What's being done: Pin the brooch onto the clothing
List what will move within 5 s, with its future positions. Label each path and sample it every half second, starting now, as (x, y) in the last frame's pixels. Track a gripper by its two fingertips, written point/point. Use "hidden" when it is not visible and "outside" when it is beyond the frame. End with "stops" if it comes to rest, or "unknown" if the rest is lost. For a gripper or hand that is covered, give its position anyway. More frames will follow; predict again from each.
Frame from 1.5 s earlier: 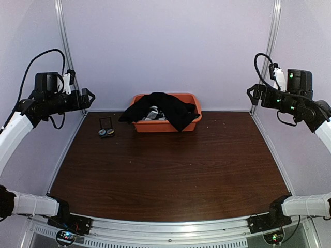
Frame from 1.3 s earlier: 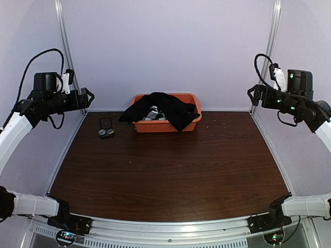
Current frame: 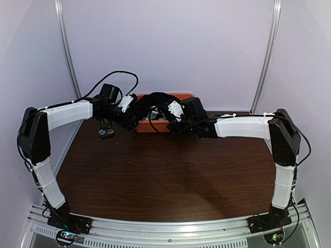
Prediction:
black T-shirt: (161, 109) (161, 109) (161, 109) (161, 107) (163, 97) (171, 93) (169, 103) (176, 73) (180, 118) (180, 145) (176, 154)
robot's left gripper: (125, 116)/(138, 124) (128, 117)/(137, 122) (133, 117)/(134, 117) (129, 112)/(129, 112) (110, 73)/(111, 73) (87, 63)/(88, 63) (102, 71)/(102, 71) (101, 35)/(102, 35) (101, 116)/(102, 116) (99, 149)/(99, 149) (105, 170)/(105, 170)
robot's right gripper: (170, 125)/(185, 112) (173, 119)/(186, 111) (174, 117)/(180, 114) (180, 113)/(180, 113) (214, 67)/(214, 67) (257, 53)/(257, 53) (249, 58)/(249, 58) (259, 23)/(259, 23) (250, 115)/(250, 115) (246, 154)/(246, 154) (240, 179)/(242, 178)

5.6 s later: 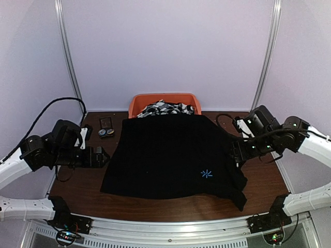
robot's left gripper: (91, 158)/(110, 158) (120, 145)/(132, 159) (125, 163)/(130, 176) (127, 167)/(131, 178) (127, 171)/(131, 179) (129, 174)/(130, 176) (129, 168)/(129, 169) (127, 169)/(127, 169) stops
robot's right gripper: (228, 154)/(242, 150) (222, 158)/(231, 146) (217, 171)/(224, 159) (216, 173)/(223, 162) (214, 180)/(220, 168) (214, 181)/(220, 169) (212, 187)/(217, 174) (210, 185)/(215, 172) (210, 190)/(215, 177) (213, 186)/(213, 184) (216, 173)/(216, 173)

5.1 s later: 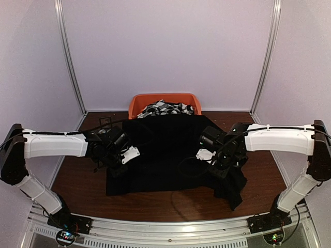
robot's left gripper: (126, 170)/(126, 170) (126, 168)/(128, 172) (111, 135)/(126, 150) (94, 112)/(112, 113) (92, 130)/(107, 128) (93, 129)/(105, 126) (95, 133)/(107, 130) (97, 132)/(106, 130) (98, 132)/(105, 130) (100, 131)/(106, 130) (103, 115)/(109, 112)
robot's right gripper: (216, 172)/(216, 172) (216, 176)/(219, 170) (210, 162)/(222, 145) (212, 135)/(232, 125) (213, 139)/(233, 128) (214, 142)/(233, 131) (213, 144)/(232, 132) (212, 144)/(231, 132) (212, 144)/(231, 132) (213, 145)/(232, 133) (203, 142)/(220, 129)

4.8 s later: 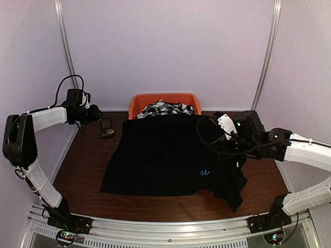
round blue portrait brooch: hidden (141, 138) (191, 198) (220, 229) (224, 230) hidden hidden hidden hidden hidden hidden
robot's left gripper: (96, 117)/(103, 115) (136, 123)/(137, 122) (153, 136)/(153, 134) (159, 146)/(170, 154) (154, 155)/(167, 164) (146, 158)/(162, 169) (142, 154)/(158, 165) (141, 157)/(157, 167) (141, 157)/(157, 167) (142, 159)/(157, 168) (140, 153)/(155, 164)
robot's right gripper: (210, 145)/(228, 132) (191, 133)/(205, 121) (186, 140)/(201, 132) (199, 175)/(215, 166) (208, 189)/(225, 181) (211, 222)/(232, 211) (214, 233)/(234, 224) (217, 232)/(232, 228) (216, 232)/(228, 228) (215, 230)/(224, 226) (191, 182)/(201, 180)

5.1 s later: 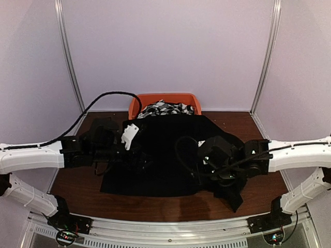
round blue portrait brooch: hidden (162, 199) (156, 206) (152, 210) (152, 210) (152, 210) (152, 210) (152, 210) (153, 210) (154, 211) (157, 197)
robot's left gripper: (140, 147)/(155, 160) (156, 140)/(163, 163) (134, 125)/(149, 143) (127, 156)/(140, 165) (141, 184)/(141, 184) (153, 203)/(153, 203) (146, 209)/(146, 209) (145, 211)/(146, 211) (148, 209)/(148, 209) stops
robot's right gripper: (189, 174)/(199, 172) (181, 159)/(187, 152) (179, 174)/(186, 161) (159, 202)/(164, 191) (159, 201)/(167, 195) (157, 198)/(164, 196) (157, 202)/(164, 200) (155, 206)/(161, 205) (152, 208)/(158, 207) (152, 209)/(157, 208) (155, 210)/(155, 210)

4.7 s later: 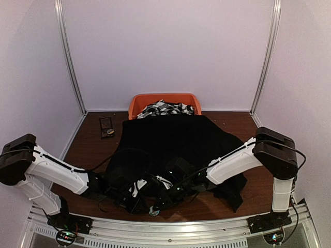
round blue portrait brooch: (154, 211) (159, 190) (164, 168) (176, 136) (179, 135) (188, 142) hidden hidden (205, 142) (201, 135) (200, 132)
robot's left gripper: (149, 210)/(149, 210) (146, 202)/(148, 203) (119, 146)/(137, 159) (138, 129)/(153, 151) (167, 125)/(177, 148) (165, 98)/(172, 119) (182, 134)/(181, 145) (184, 128)/(190, 130) (188, 125)/(193, 124) (188, 128)/(193, 126) (195, 130)/(196, 128)
robot's right gripper: (153, 209)/(156, 209) (157, 207)/(157, 207) (167, 164)/(167, 164) (181, 129)/(181, 129) (182, 132)/(182, 132) (191, 140)/(191, 140) (197, 143)/(197, 143) (208, 142)/(208, 142) (206, 143)/(206, 143) (201, 138)/(201, 138) (199, 136)/(199, 136)

